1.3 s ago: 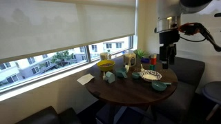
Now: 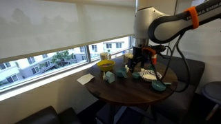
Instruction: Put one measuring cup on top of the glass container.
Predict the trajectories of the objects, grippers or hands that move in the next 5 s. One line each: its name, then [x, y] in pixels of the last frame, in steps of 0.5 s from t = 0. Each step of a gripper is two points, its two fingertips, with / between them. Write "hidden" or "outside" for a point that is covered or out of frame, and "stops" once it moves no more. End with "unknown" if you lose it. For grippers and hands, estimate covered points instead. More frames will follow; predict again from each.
gripper: [142, 68]/[132, 72] [137, 68]/[127, 72] [132, 71]/[123, 73] [124, 74]/[116, 76] [126, 74]/[118, 76] [126, 71]/[117, 72] [129, 72]/[121, 74] [129, 74]/[124, 76] [129, 75]/[124, 76] [129, 76]/[125, 77] [128, 76]/[126, 77]

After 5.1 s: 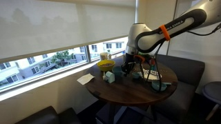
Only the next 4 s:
teal measuring cup: [118, 71] [116, 61] [118, 54] [126, 47] [130, 44] [131, 46] [130, 48] stops
gripper: [127, 75]/[125, 76] [125, 66]/[122, 66] [125, 59]/[122, 59] [131, 52]/[128, 51] [133, 48]/[131, 47] [134, 49]/[132, 48] [133, 51]/[130, 50] [131, 52]/[129, 51] [133, 53]/[128, 51]

